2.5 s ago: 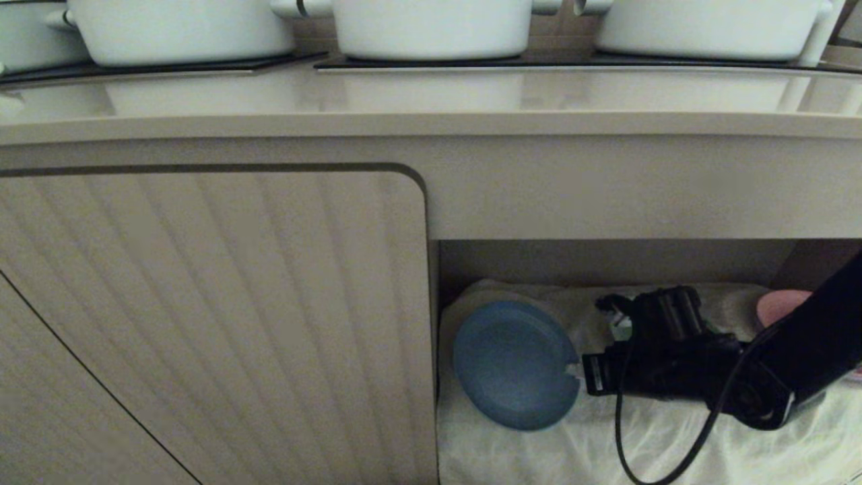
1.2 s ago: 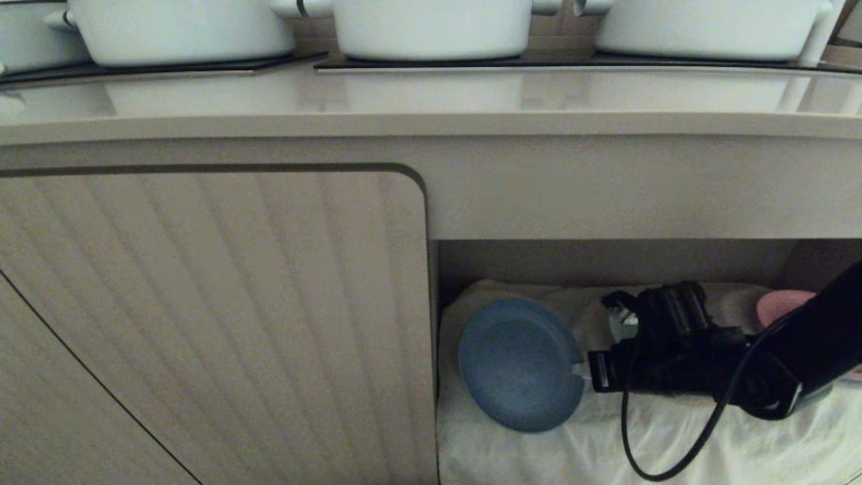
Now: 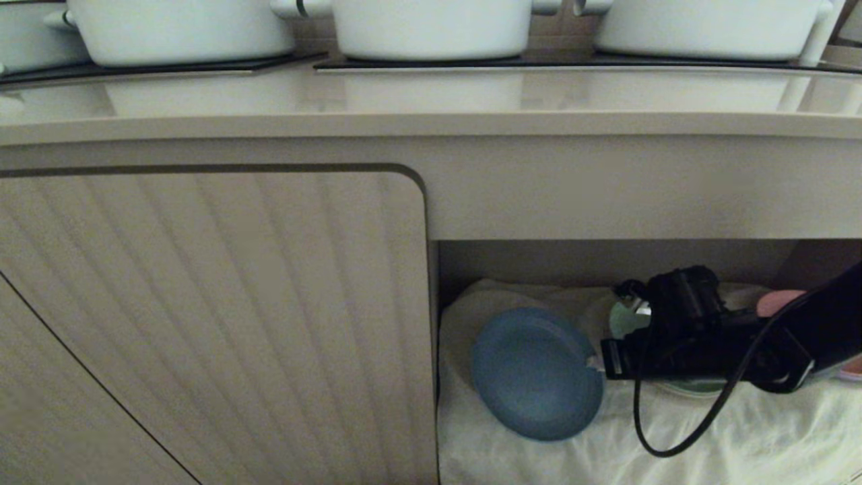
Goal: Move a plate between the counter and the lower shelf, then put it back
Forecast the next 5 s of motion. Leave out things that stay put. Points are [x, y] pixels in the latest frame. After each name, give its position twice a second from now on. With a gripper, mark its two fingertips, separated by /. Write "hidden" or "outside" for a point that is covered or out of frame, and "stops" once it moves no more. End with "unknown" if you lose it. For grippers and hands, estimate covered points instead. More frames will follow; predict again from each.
blue plate: [537, 375] [541, 372] [552, 381] [564, 398] [576, 416] [596, 440] [616, 465] [632, 484] stops
robot's right gripper: [590, 365]/[593, 365] [594, 361]/[596, 361] [606, 371]/[609, 371] [617, 381]/[620, 381] [633, 399]/[636, 399] [659, 431]/[662, 431] [689, 467]/[692, 466] outside outside outside outside

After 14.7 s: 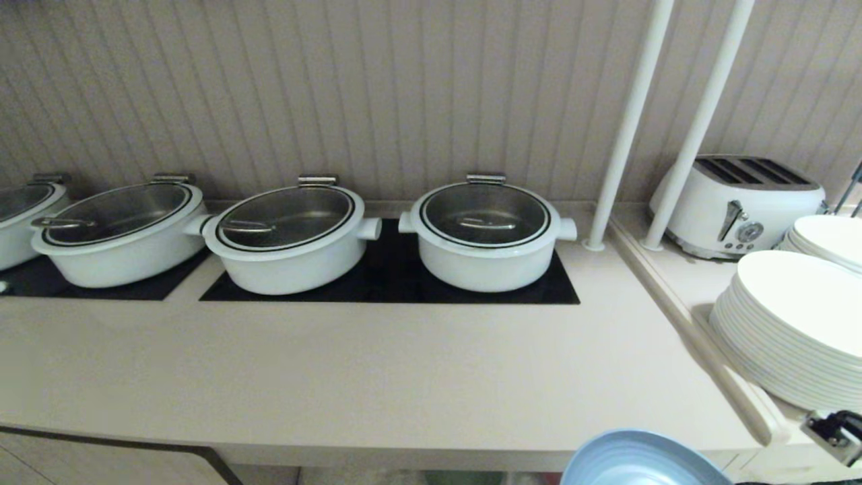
blue plate: [653, 484] [652, 484] [650, 484] [642, 480] [615, 453] [568, 425] [504, 403] [470, 393] [471, 388] [471, 383] [471, 379]
robot's right gripper: outside outside outside outside [693, 443]/[696, 443] [634, 404]/[636, 404] [555, 377]/[557, 377] [522, 376]/[525, 377] [519, 381]/[522, 382] [524, 378]/[527, 379] [526, 374]/[529, 375]

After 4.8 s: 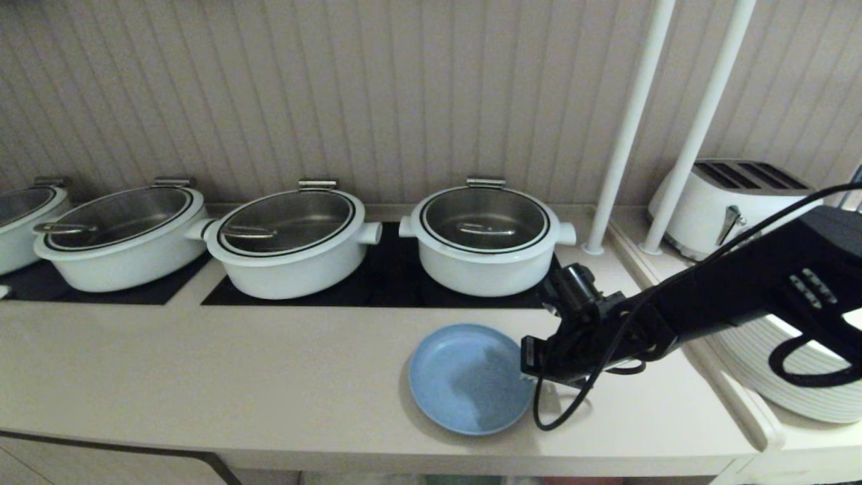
robot's right gripper: [527, 377]/[530, 377] [525, 372]/[528, 372] [509, 363]/[540, 372] [506, 357]/[551, 370] [515, 354]/[567, 368] [536, 362]/[588, 375] [595, 376]/[601, 377] [652, 358]/[655, 359] [743, 358]/[746, 358] [822, 403]/[826, 403] outside

